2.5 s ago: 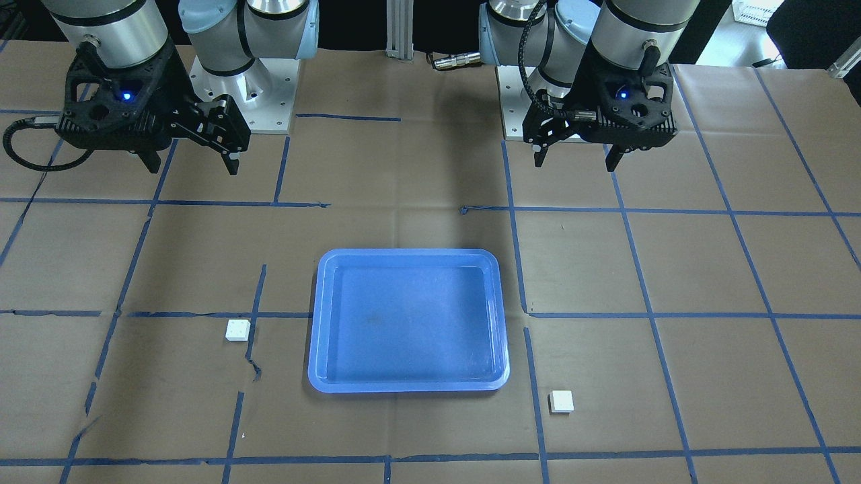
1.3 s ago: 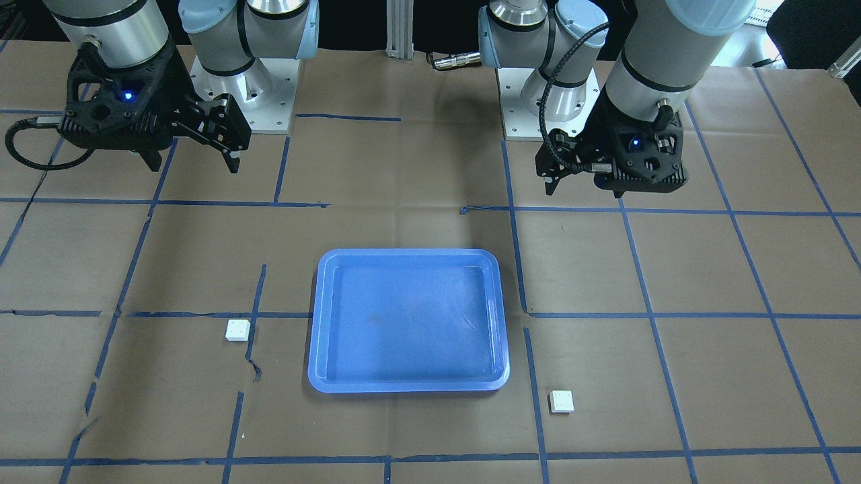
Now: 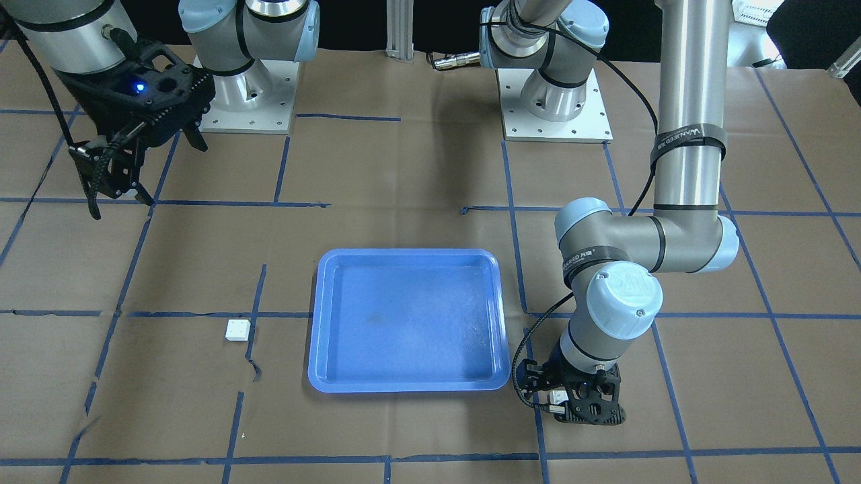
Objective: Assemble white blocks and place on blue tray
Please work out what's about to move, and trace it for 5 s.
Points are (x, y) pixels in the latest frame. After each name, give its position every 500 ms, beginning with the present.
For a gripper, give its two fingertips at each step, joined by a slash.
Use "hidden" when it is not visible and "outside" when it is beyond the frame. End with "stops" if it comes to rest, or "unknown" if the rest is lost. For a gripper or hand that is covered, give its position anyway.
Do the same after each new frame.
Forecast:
white block: (561, 401) (561, 401) (566, 402) (546, 389) (479, 345) (439, 321) (422, 310) stops
robot's left gripper: (581, 396)/(529, 394) (577, 410)/(529, 407) (567, 412)/(545, 411) (574, 407)/(552, 402) (473, 362)/(458, 348) (430, 327)/(427, 310) (416, 319)/(416, 303) (416, 326)/(415, 297) (425, 304)/(424, 258) (476, 216)/(462, 166) (568, 179)/(515, 146)
robot's right gripper: (199, 152)/(149, 201) (166, 162)/(143, 219) (202, 208)/(191, 263) (220, 258)/(208, 309) (234, 289)/(224, 337) (239, 295)/(230, 343) (239, 301)/(231, 348) (239, 305)/(233, 346) (237, 320)/(234, 340) (233, 323)/(229, 341) (220, 322)/(215, 340)

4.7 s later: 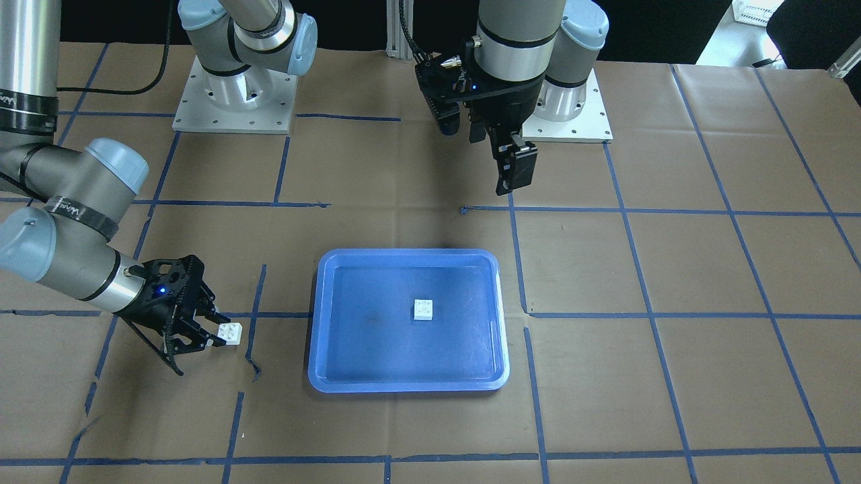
white block: (230, 333) (254, 320) (284, 312) (326, 313) (368, 314) (397, 313) (400, 309) stops
robot's left gripper: (504, 193)/(478, 146) (595, 179)/(533, 155) (625, 166)/(558, 161) (635, 163)/(568, 161) (637, 165)/(570, 162) (639, 166)/(572, 163) stops
robot's right gripper: (228, 325)/(225, 343) (225, 316)/(220, 335) (298, 303)/(293, 322) (365, 299)/(362, 317) (390, 307)/(388, 325) (397, 302)/(394, 319) (399, 298)/(397, 315) stops

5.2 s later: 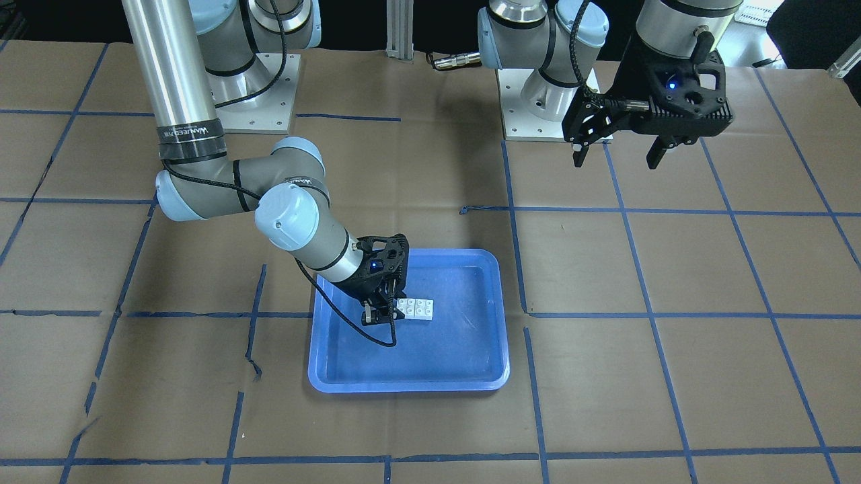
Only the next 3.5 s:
robot's right gripper: (404, 300)/(403, 317) (404, 299)/(402, 318) (404, 296)/(402, 320) (400, 283)/(393, 328) (365, 261)/(343, 308) (310, 235)/(264, 271) (261, 198)/(194, 215) (231, 180)/(157, 186)

